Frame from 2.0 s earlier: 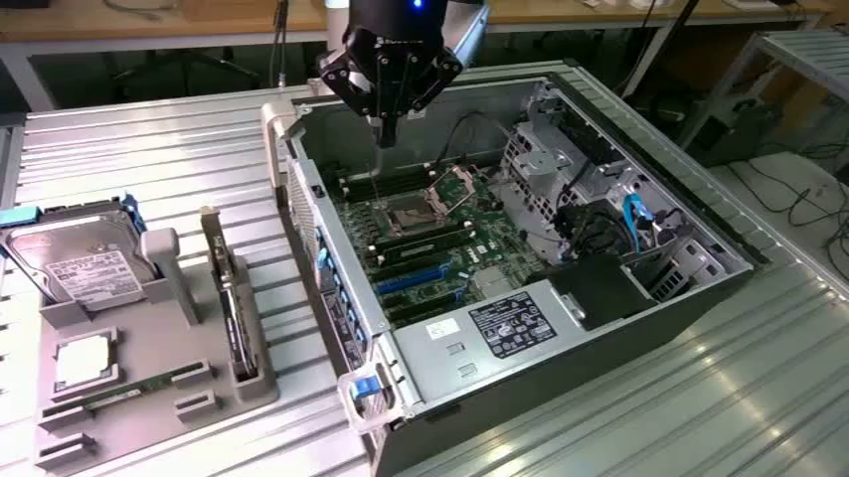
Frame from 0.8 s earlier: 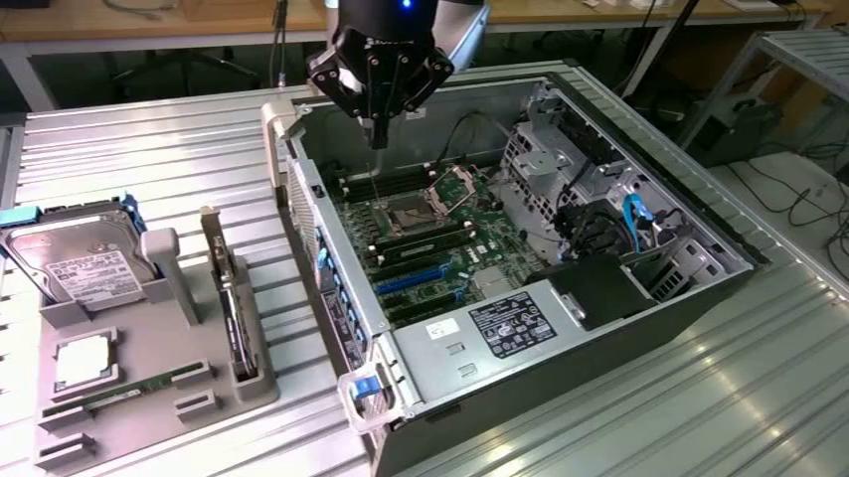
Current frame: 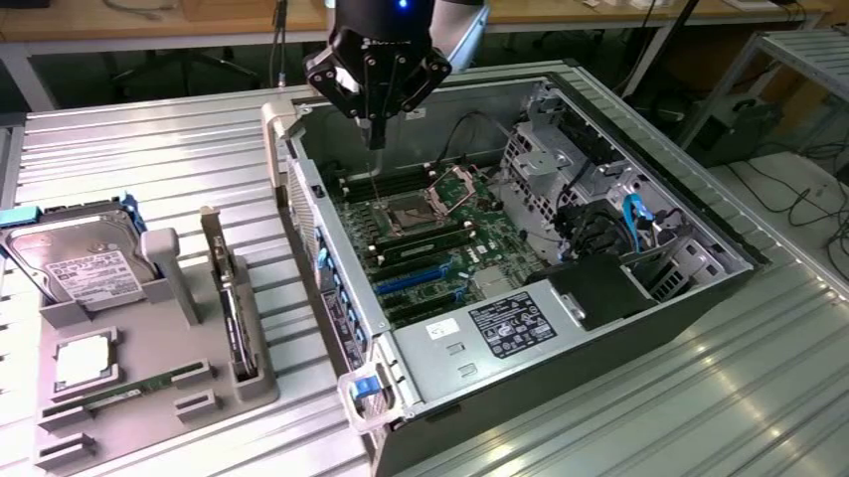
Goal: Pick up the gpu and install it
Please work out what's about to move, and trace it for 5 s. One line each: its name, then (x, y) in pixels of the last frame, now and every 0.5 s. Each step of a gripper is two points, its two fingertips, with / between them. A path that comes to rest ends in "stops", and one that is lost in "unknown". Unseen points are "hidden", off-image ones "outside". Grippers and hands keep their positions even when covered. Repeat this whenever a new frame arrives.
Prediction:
gripper: (374, 143)/(373, 143) (372, 143)/(371, 143) (370, 143)/(369, 144) (367, 144)/(367, 144) (365, 144)/(365, 144) (363, 144)/(363, 144) (361, 145)/(361, 145) (359, 145)/(358, 145) (357, 146)/(356, 146) stops

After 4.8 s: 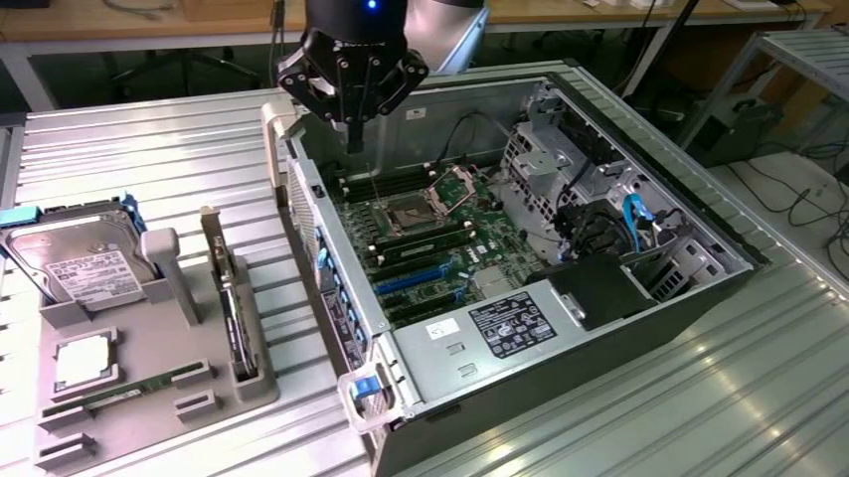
gripper: (353, 146)/(352, 146) (351, 147)/(350, 147) (349, 147)/(348, 147) (348, 147)/(347, 147) (346, 147)/(345, 147) (344, 148)/(344, 148) (343, 148)/(342, 148) (341, 148)/(340, 148) stops

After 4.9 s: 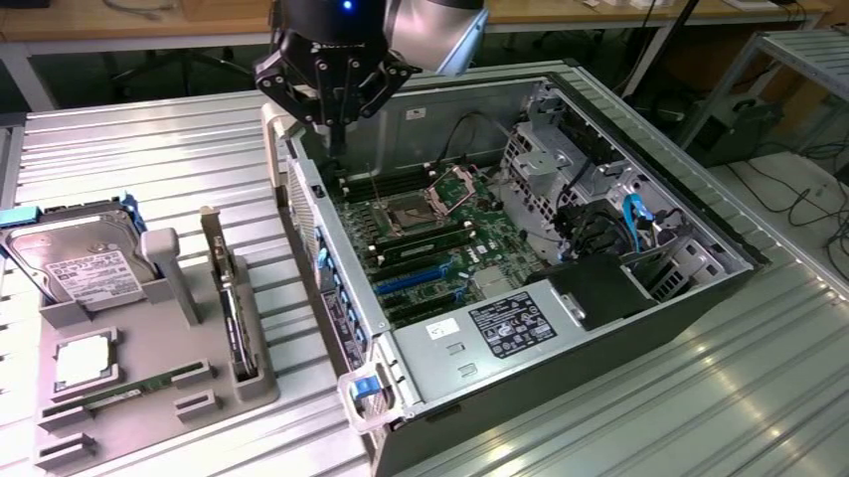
gripper: (336, 149)/(335, 149) (334, 149)/(334, 149) (332, 150)/(332, 150) (330, 150)/(330, 150) (329, 150)/(328, 150) (327, 151)/(326, 151) (325, 151)/(325, 151) (324, 151)/(323, 151) stops

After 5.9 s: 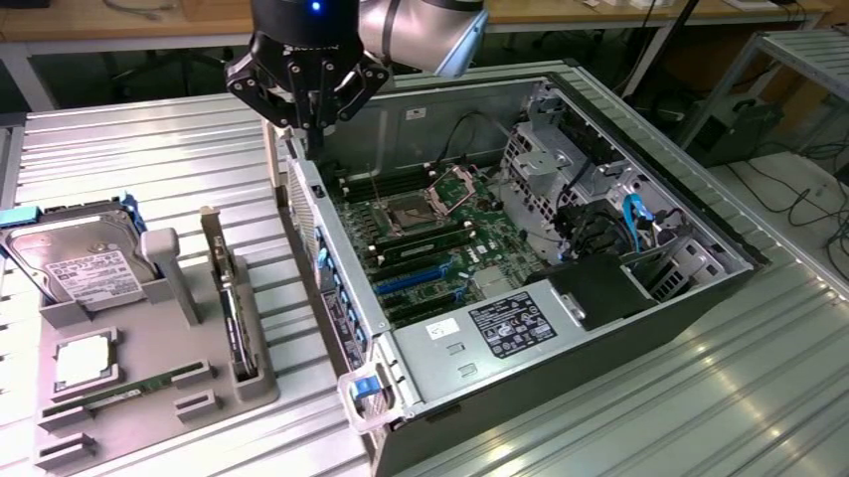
gripper: (315, 153)/(315, 153) (313, 153)/(312, 153) (311, 154)/(311, 154) (309, 154)/(309, 154) (307, 155)/(306, 155) (305, 155)/(304, 155) (303, 156)/(302, 156) (301, 156)/(300, 156) stops

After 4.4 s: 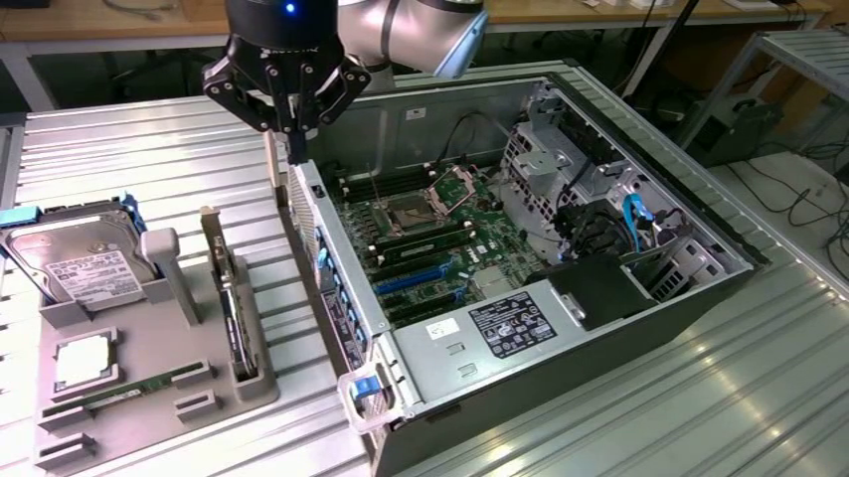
gripper: (298, 157)/(297, 157) (296, 157)/(296, 157) (295, 157)/(294, 158) (293, 158)/(292, 158) (291, 158)/(291, 158) (290, 158)/(289, 159) (288, 159)/(288, 159) (286, 159)/(286, 159) (284, 160)/(283, 160) stops

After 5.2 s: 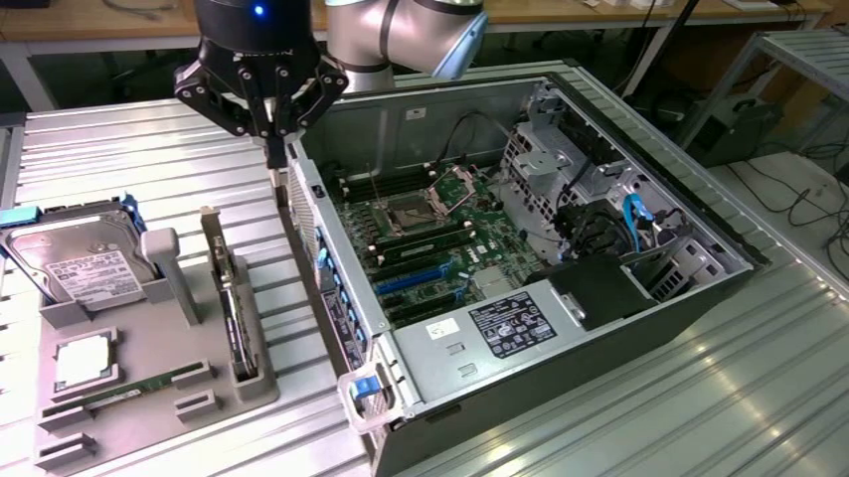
gripper: (278, 161)/(277, 161) (276, 162)/(275, 162) (273, 162)/(272, 162) (270, 163)/(269, 163) (266, 163)/(266, 164) (264, 164)/(263, 164) (261, 165)/(260, 165) (256, 166)/(255, 166) (247, 168)/(246, 168) (233, 170)/(232, 170) (213, 174)/(213, 174)

